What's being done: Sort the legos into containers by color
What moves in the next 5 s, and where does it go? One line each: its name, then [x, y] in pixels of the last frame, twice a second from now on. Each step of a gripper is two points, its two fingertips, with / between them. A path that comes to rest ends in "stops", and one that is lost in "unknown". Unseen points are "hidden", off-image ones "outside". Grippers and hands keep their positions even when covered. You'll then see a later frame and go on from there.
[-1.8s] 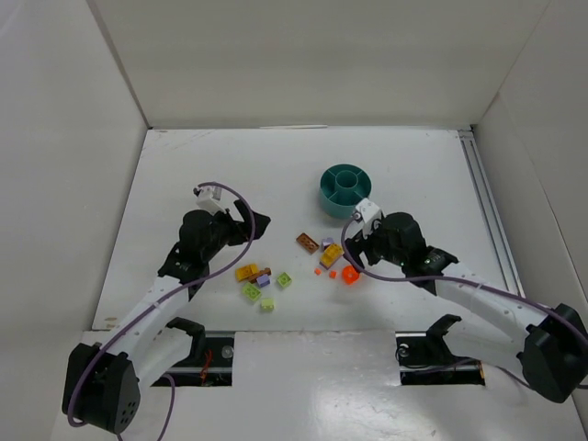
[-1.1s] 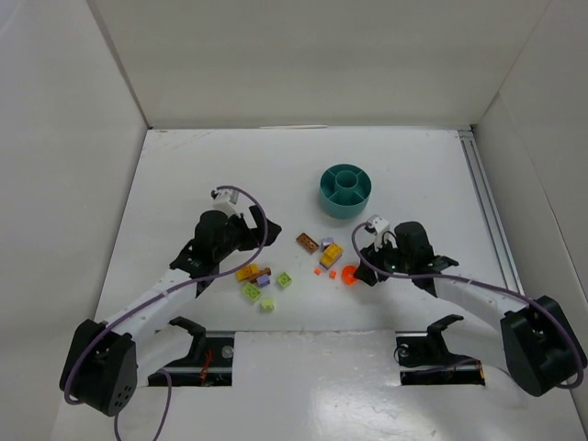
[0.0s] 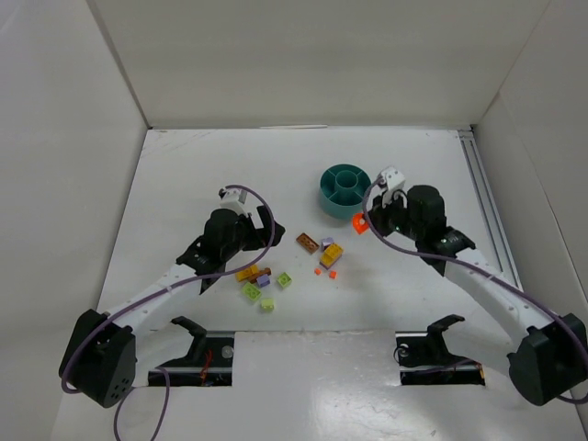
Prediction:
round orange lego piece: [360, 222] [372, 178] hidden hidden hidden [361, 191] stops
flat purple lego brick: [330, 260] [330, 260] [330, 260] [330, 260] [330, 260] [330, 260] hidden hidden [346, 246] [341, 258] [346, 261]
long yellow lego brick: [331, 255] [331, 255] [331, 255] [331, 255] [331, 255] [331, 255] hidden hidden [344, 241] [335, 254] [339, 260]
robot's left gripper: [255, 231]/[283, 228] [257, 233]/[285, 230] [261, 233]/[289, 231] [282, 239]/[311, 246] [290, 242]/[318, 253] [293, 240]/[321, 252] [320, 245]/[347, 259] [330, 250]/[339, 255] [337, 233]/[345, 239] [332, 249]/[335, 260] [334, 254]/[336, 265]
robot's right gripper: [363, 215]/[363, 215] [381, 167]/[381, 167] [368, 178]/[368, 178] [370, 176]/[370, 176] [362, 181]/[376, 175] [368, 210]/[386, 202] [381, 238]/[401, 229] [378, 246]/[397, 236] [363, 251]/[379, 234] [344, 273]/[345, 246] [340, 270]/[339, 251]

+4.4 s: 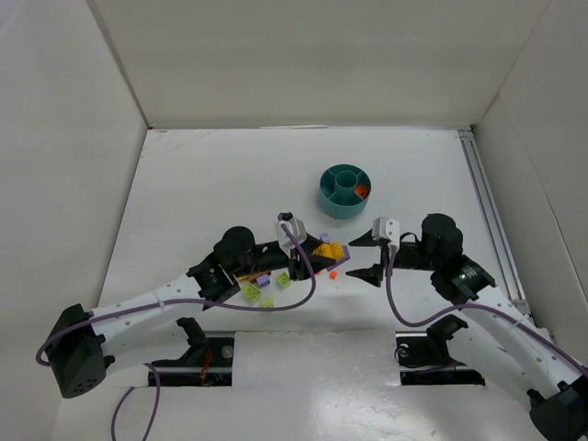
flat purple lego brick: [340, 257] [346, 262] [345, 258] [339, 251] [365, 213] hidden hidden [339, 198] stops
long yellow lego brick: [334, 253] [339, 260] [337, 257] [324, 241] [292, 205] [287, 213] [287, 217] [301, 230] [313, 248] [315, 258] [315, 259]
small yellow lego brick: [323, 251] [326, 258] [324, 255] [312, 242] [286, 208] [282, 215] [282, 220] [292, 232] [302, 249] [303, 258] [303, 259]
robot's left gripper: [331, 247]/[335, 257] [334, 254]/[336, 265] [333, 251]/[335, 263] [320, 236]/[325, 247] [285, 207]/[294, 210] [281, 214]/[290, 215] [281, 218]/[290, 220] [294, 226]/[301, 232] [309, 247]/[312, 257] [312, 255]/[314, 266] [313, 254]/[314, 266]
robot's right gripper: [344, 271]/[347, 245] [341, 271]/[339, 249] [338, 267]/[336, 255] [340, 257]/[340, 245] [364, 217]/[371, 208] [359, 199]/[369, 194] [348, 199]/[357, 195] [341, 196]/[360, 186] [328, 250]/[327, 225] [326, 273]/[319, 245] [318, 269]/[311, 245]

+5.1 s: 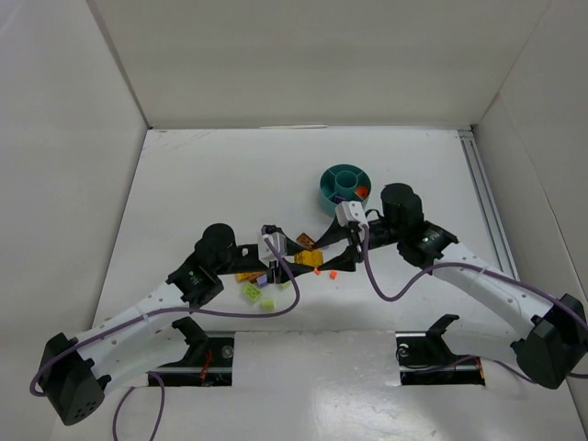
long yellow lego brick: [315, 259] [316, 258] [316, 258] [315, 260] [313, 256] [313, 255] [316, 252] [327, 240] [354, 207] [362, 177] hidden
small yellow lego brick: [302, 259] [303, 258] [303, 258] [302, 260] [301, 257] [301, 257] [302, 255] [301, 248] [300, 224] hidden hidden
robot's left gripper: [313, 254]/[314, 265] [313, 252]/[315, 264] [313, 253]/[314, 265] [312, 256]/[313, 268] [310, 252]/[312, 263] [308, 247]/[311, 265] [311, 248]/[313, 260] [308, 244]/[311, 254] [298, 217]/[305, 224] [293, 207]/[301, 210] [278, 183]/[287, 184]
robot's right gripper: [316, 267]/[311, 248] [314, 267]/[310, 252] [315, 269]/[309, 251] [314, 270]/[307, 251] [311, 263]/[307, 249] [313, 261]/[310, 250] [315, 261]/[312, 249] [324, 249]/[323, 238] [353, 217]/[357, 207] [363, 176]/[371, 169] [367, 164]/[375, 157]

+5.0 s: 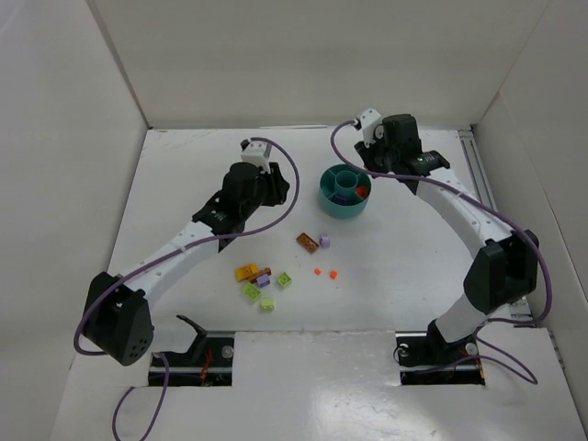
robot's left gripper: [278, 183]/[287, 184] [265, 178]/[274, 178] [266, 172]/[275, 172] [267, 173]/[276, 173] [267, 175]/[276, 175] [266, 175]/[275, 175] [266, 175]/[275, 175] [268, 176]/[277, 176] stops
robot's right gripper: [366, 164]/[375, 157] [361, 165]/[370, 159] [360, 162]/[368, 155] [360, 162]/[368, 154] [353, 155]/[360, 148] [347, 162]/[354, 155] [347, 166]/[354, 159] [349, 166]/[357, 159] [350, 164]/[358, 158] [348, 160]/[356, 155] [350, 155]/[358, 149]

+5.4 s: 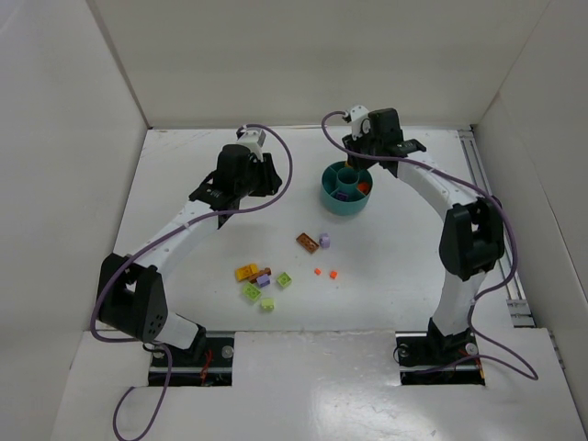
round orange lego piece: [363, 188] [363, 188] [363, 189] [363, 189] [363, 189] [363, 189] [361, 194] [359, 198] stops
long yellow lego brick: [349, 164] [347, 161] [349, 164] [357, 167] [358, 163] [348, 165] [352, 171] [357, 177] [360, 181] stops
robot's left gripper: [270, 180]/[279, 180] [270, 180]/[279, 180] [270, 179]/[279, 180] [274, 172]/[282, 172] [272, 161]/[280, 161] [270, 162]/[279, 162] [267, 163]/[275, 163] [266, 162]/[274, 162] [285, 147]/[293, 148] [350, 135]/[358, 138] [365, 162]/[372, 165]
robot's right gripper: [349, 162]/[357, 157] [350, 166]/[358, 161] [354, 168]/[362, 163] [362, 172]/[370, 165] [365, 167]/[373, 160] [355, 169]/[362, 162] [362, 175]/[369, 169] [358, 176]/[367, 167] [367, 176]/[381, 164] [418, 185]/[449, 174] [426, 186]/[459, 176]

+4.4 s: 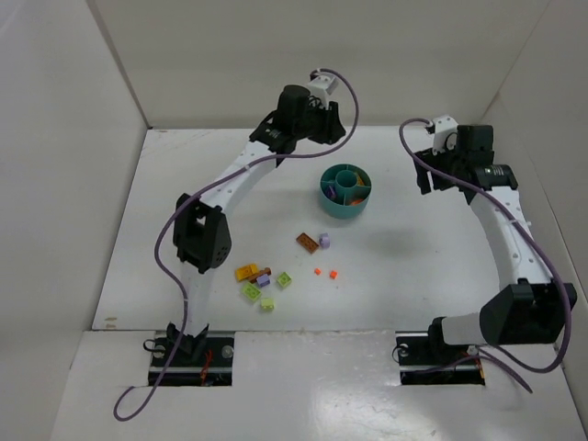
robot's left gripper: [337, 129]/[344, 132] [366, 159]/[373, 163] [359, 168]/[366, 172] [357, 168]/[367, 174] [355, 159]/[373, 170] [315, 153]/[346, 163] [219, 227]/[248, 208] [189, 239]/[212, 211] [186, 241]/[209, 214] [190, 239]/[214, 212] [189, 238]/[213, 212]
robot's right gripper: [418, 181]/[443, 172] [426, 185]/[459, 175] [424, 187]/[456, 177] [422, 187]/[454, 177] [420, 187]/[452, 177] [405, 191]/[433, 174] [297, 246]/[301, 214] [246, 269]/[246, 240] [241, 274]/[240, 247] [240, 283]/[235, 257] [240, 279]/[238, 272]

